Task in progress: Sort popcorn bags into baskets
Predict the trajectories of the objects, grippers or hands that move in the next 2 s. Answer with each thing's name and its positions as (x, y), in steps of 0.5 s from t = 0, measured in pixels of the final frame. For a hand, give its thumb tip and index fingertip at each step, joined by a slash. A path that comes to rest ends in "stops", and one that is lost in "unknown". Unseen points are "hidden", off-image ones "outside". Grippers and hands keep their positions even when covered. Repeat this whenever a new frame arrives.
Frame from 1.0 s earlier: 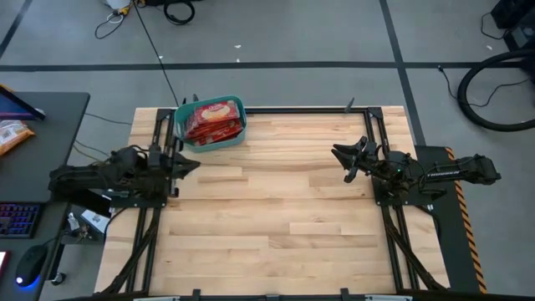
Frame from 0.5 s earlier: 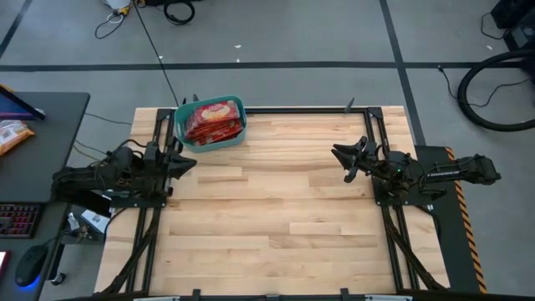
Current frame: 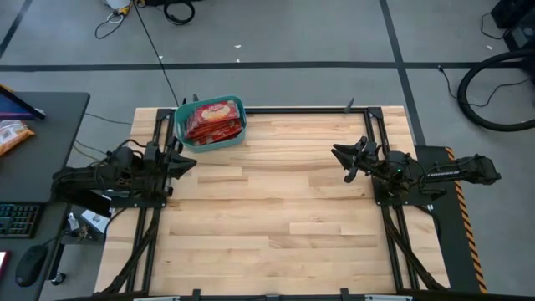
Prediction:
human hand: outside (0, 282)/(6, 282) outside (3, 271)/(12, 263) (11, 265)/(29, 252)

